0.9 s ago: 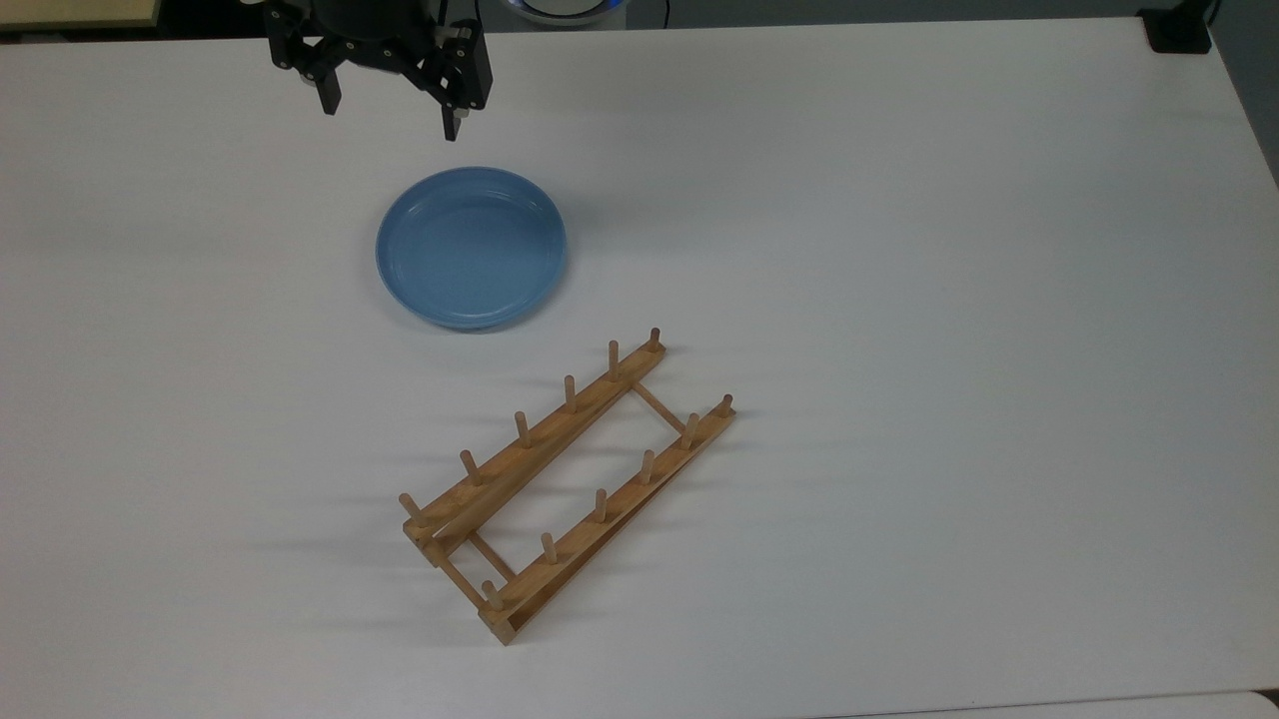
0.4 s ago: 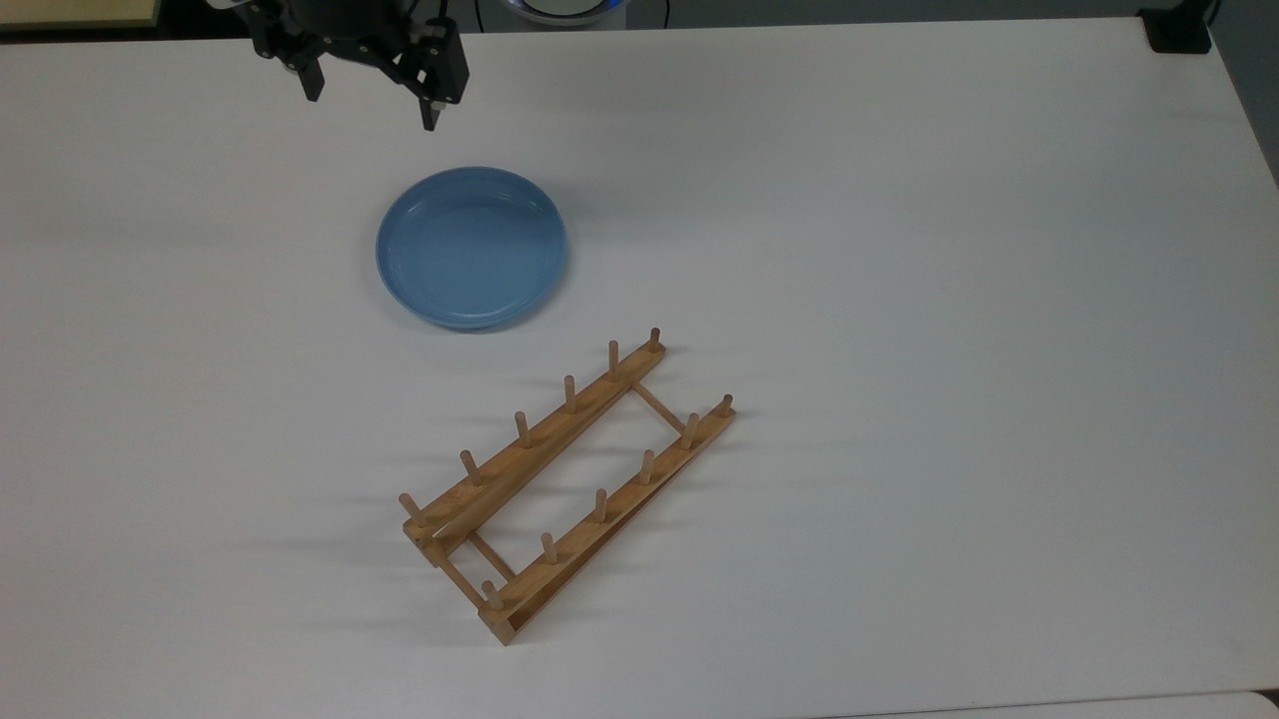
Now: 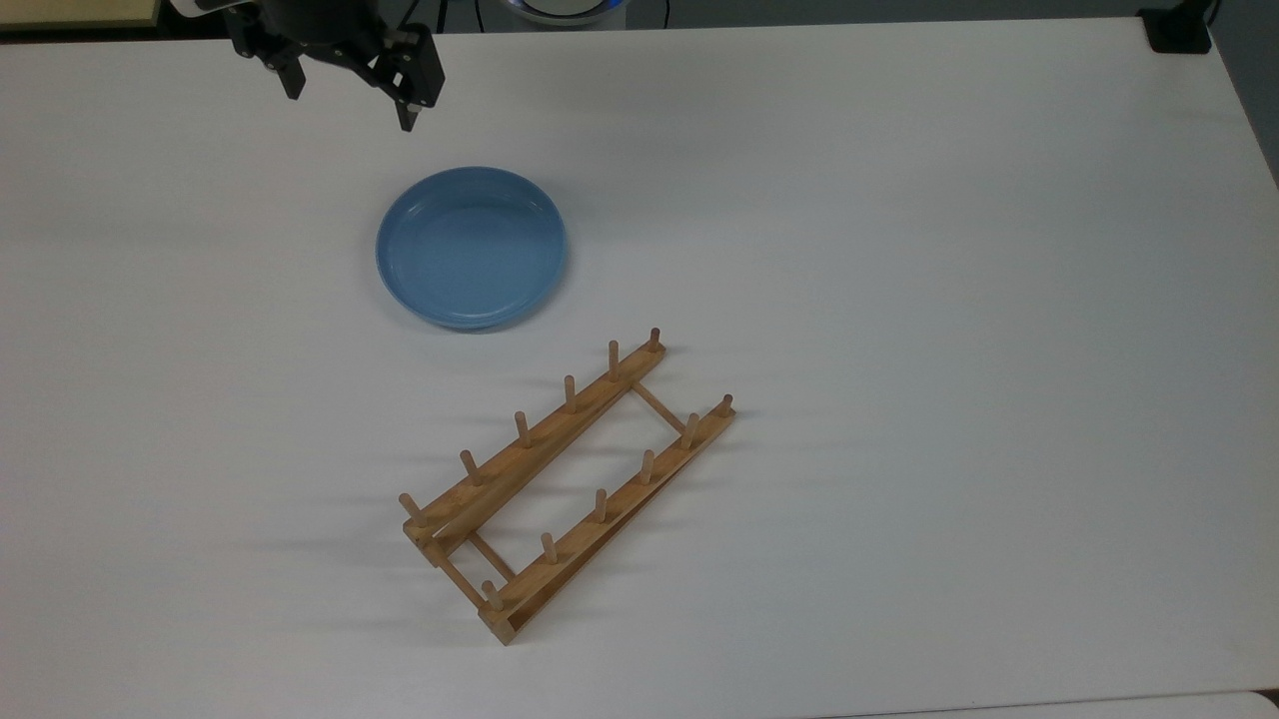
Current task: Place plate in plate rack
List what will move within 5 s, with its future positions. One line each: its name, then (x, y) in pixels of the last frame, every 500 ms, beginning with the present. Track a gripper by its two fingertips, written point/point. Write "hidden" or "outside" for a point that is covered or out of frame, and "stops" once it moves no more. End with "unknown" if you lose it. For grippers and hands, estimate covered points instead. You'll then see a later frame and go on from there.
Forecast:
blue plate: (472, 248) (472, 248) (472, 248) (472, 248) (472, 248) (472, 248) (472, 248) (472, 254) (477, 254) (489, 274) (486, 273)
gripper: (304, 92)/(407, 121) (295, 96)/(398, 122) (278, 149)/(383, 172) (300, 155)/(401, 176) (321, 186)/(412, 198) (314, 244)/(383, 244) (335, 276)/(390, 274) (363, 284)/(403, 280) (388, 288)/(415, 285) (400, 286)/(406, 285) (393, 284)/(398, 283)

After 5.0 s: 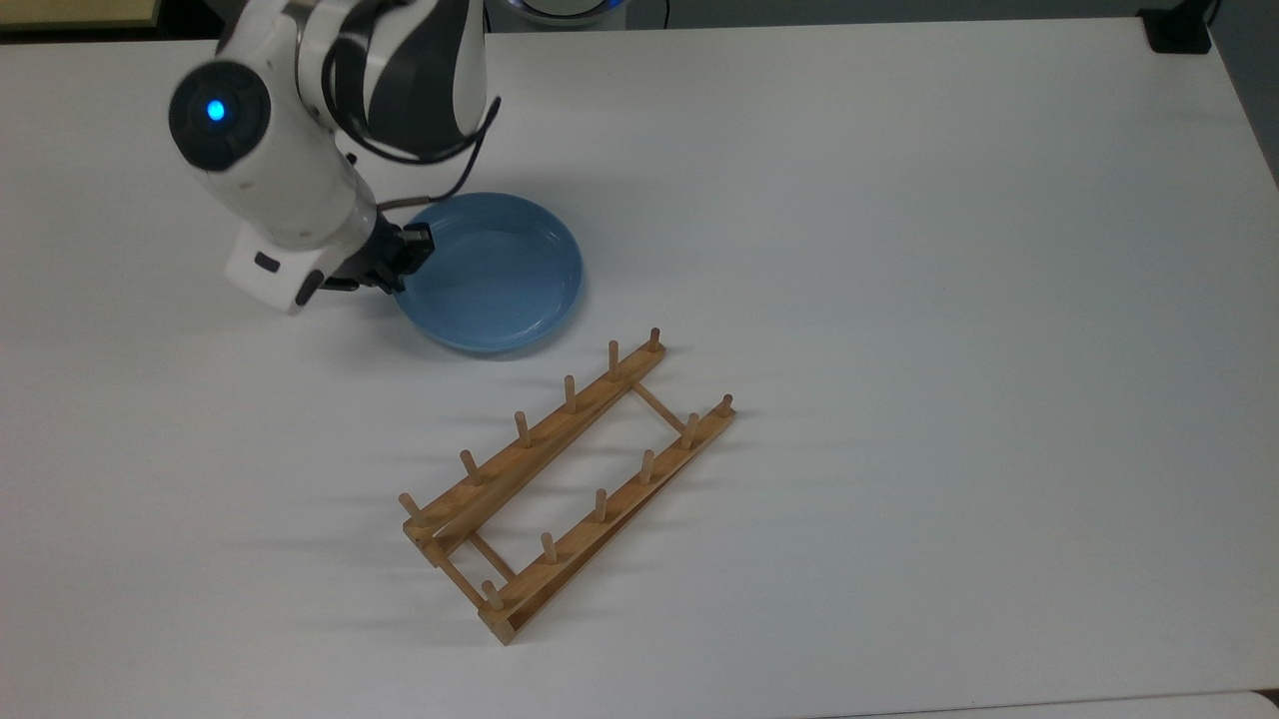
blue plate: (488, 274) (455, 254) (425, 330) (475, 371) (516, 398) (550, 409) (566, 414) (576, 424) (578, 430) stops
gripper: (395, 285)/(399, 284) (346, 262)/(351, 261) (289, 309)/(296, 309) (378, 325)/(385, 326) (393, 323)/(399, 325) (453, 339)/(459, 341) (487, 350)/(492, 352) (504, 366)/(516, 370) (509, 343)/(583, 379) (585, 304)/(687, 341) (547, 146)/(650, 155)

